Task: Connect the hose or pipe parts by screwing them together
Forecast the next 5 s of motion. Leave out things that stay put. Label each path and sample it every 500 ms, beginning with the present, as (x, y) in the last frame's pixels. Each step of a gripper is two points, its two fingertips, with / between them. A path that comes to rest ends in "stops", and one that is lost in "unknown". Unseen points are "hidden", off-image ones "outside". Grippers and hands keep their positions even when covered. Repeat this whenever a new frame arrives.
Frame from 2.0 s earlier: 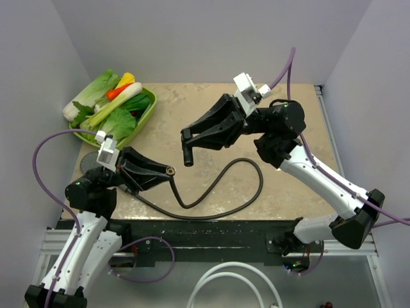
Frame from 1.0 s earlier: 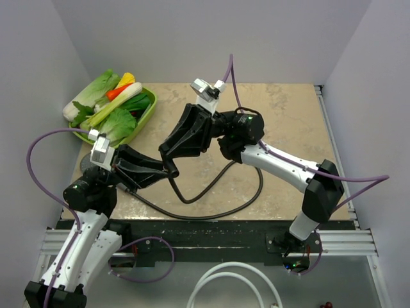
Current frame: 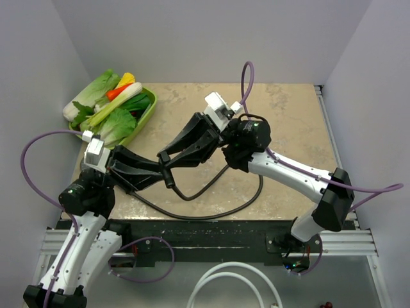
black T-shaped connector: (167, 169) (167, 168) (167, 167) (168, 166) (169, 164) (169, 161) (168, 159) (167, 158) (168, 157) (170, 156) (172, 154)
robot's left gripper: (167, 168)/(167, 173) (167, 169)/(167, 174) (167, 170)/(167, 175) (168, 169)/(167, 174) (169, 169)/(168, 174) (171, 165)/(170, 169) (171, 163)/(170, 167) (172, 161)/(171, 165) stops
robot's right gripper: (164, 163)/(159, 156) (163, 163)/(158, 156) (165, 161)/(160, 154) (164, 161)/(160, 154) (166, 157)/(163, 150) (167, 153)/(166, 146) (165, 152)/(165, 144) (164, 149)/(165, 142) (164, 151)/(165, 145) (167, 150)/(168, 144) (171, 147)/(173, 142)

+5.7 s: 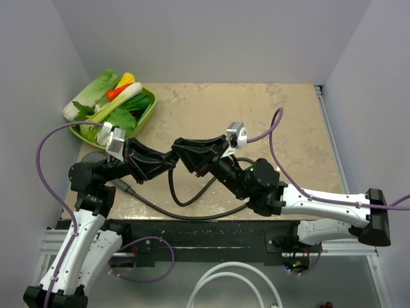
black T-shaped connector: (174, 152) (174, 156) (171, 162) (169, 166) (165, 163) (163, 158) (163, 155) (162, 155) (160, 152) (160, 150) hidden
robot's left gripper: (174, 158)/(174, 162) (173, 158)/(173, 162) (170, 163)/(169, 167) (166, 175)/(165, 180) (167, 169)/(166, 174) (169, 165)/(169, 169) (170, 163)/(170, 167) (169, 162)/(169, 167) (166, 157)/(166, 161) (166, 155)/(166, 159) (168, 154)/(168, 158)
robot's right gripper: (173, 146)/(177, 142) (175, 148)/(180, 144) (173, 152)/(177, 147) (174, 171)/(177, 164) (170, 158)/(173, 152) (165, 150)/(171, 147) (167, 149)/(173, 146) (158, 155)/(170, 147) (154, 166)/(170, 153) (164, 138)/(164, 138) (150, 168)/(151, 168)

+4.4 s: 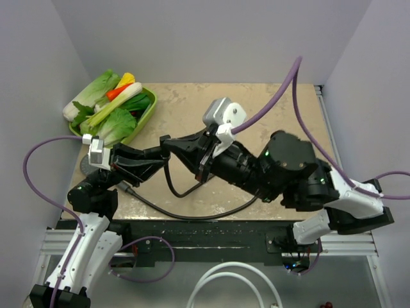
dark shower hose: (204, 190) (204, 190) (204, 191) (203, 191) (203, 191) (203, 190) (202, 188) (202, 187) (202, 186) (202, 184) (202, 182)
robot's left gripper: (166, 155)/(166, 159) (167, 154)/(168, 158) (173, 164)/(174, 167) (175, 169)/(176, 172) (176, 168)/(177, 171) (176, 164)/(177, 167) (177, 158)/(178, 161) (178, 152)/(179, 155) (177, 148)/(178, 151) (175, 141)/(176, 144) (171, 136)/(172, 140)
robot's right gripper: (165, 140)/(165, 140) (151, 168)/(151, 167) (149, 181)/(149, 181) (201, 162)/(208, 155) (232, 172)/(257, 175) (289, 168)/(305, 187) (305, 183)/(314, 203) (337, 203)/(337, 221) (343, 208)/(345, 220) (342, 209)/(344, 219) (341, 207)/(342, 217)

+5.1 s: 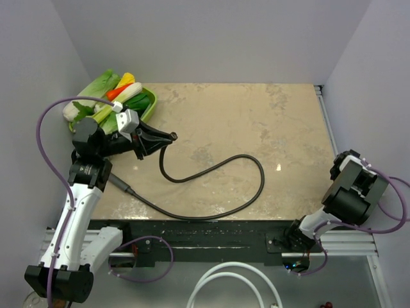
black T-shaped connector: hidden hidden hidden (291, 155) (292, 155) (292, 155) (286, 151) (286, 150) (285, 150) (282, 148) (249, 138)
robot's left gripper: (171, 137)/(172, 140) (167, 134)/(168, 137) (165, 134)/(167, 138) (165, 138)/(166, 142) (166, 143)/(167, 147) (166, 143)/(167, 147) (166, 144)/(167, 148) (166, 145)/(167, 149) (166, 145)/(167, 149) (166, 146)/(167, 149) (168, 156)/(169, 160)
robot's right gripper: (340, 206)/(342, 216) (340, 208)/(340, 212) (325, 194)/(325, 195) (267, 158)/(268, 158) (274, 139)/(279, 145) (301, 156)/(305, 162) (299, 156)/(303, 161) (296, 144)/(300, 149) (287, 142)/(292, 148) (285, 144)/(287, 146) (236, 120)/(240, 121)

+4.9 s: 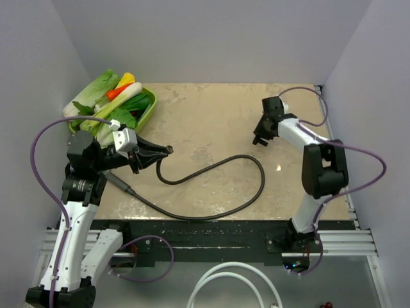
black T-shaped connector: (260, 141) (217, 130) (187, 131) (171, 142) (166, 149) (163, 155) stops
robot's left gripper: (166, 150)/(167, 153) (169, 167)/(169, 171) (164, 159)/(164, 163) (162, 162)/(162, 167) (162, 165)/(162, 170) stops
robot's right gripper: (257, 133)/(260, 135) (210, 100)/(214, 95) (184, 140)/(185, 131) (169, 149)/(169, 140) (168, 156)/(166, 147) (163, 159)/(161, 150) stops

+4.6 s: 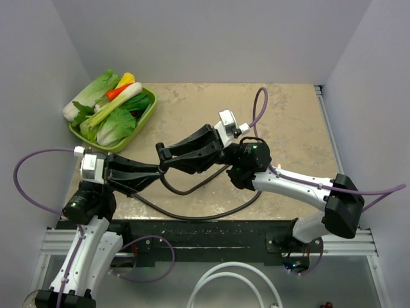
black T-shaped connector: (163, 157) (163, 156) (162, 155) (161, 154) (161, 154) (164, 152) (169, 150) (173, 152) (168, 163) (175, 146) (166, 160)
robot's left gripper: (162, 167)/(162, 172) (163, 165)/(163, 170) (163, 166)/(163, 169) (162, 166)/(162, 169) (162, 166)/(162, 169) (164, 162)/(165, 165) (165, 159)/(165, 162) (165, 160)/(165, 163) (159, 154)/(159, 157) (160, 163)/(160, 166) (159, 174)/(159, 178)
robot's right gripper: (163, 160)/(161, 153) (162, 159)/(160, 151) (161, 159)/(159, 151) (159, 160)/(157, 152) (159, 161)/(157, 153) (159, 156)/(159, 149) (160, 154)/(162, 147) (170, 153)/(172, 147) (163, 165)/(165, 159) (171, 145)/(174, 138) (169, 157)/(167, 148)

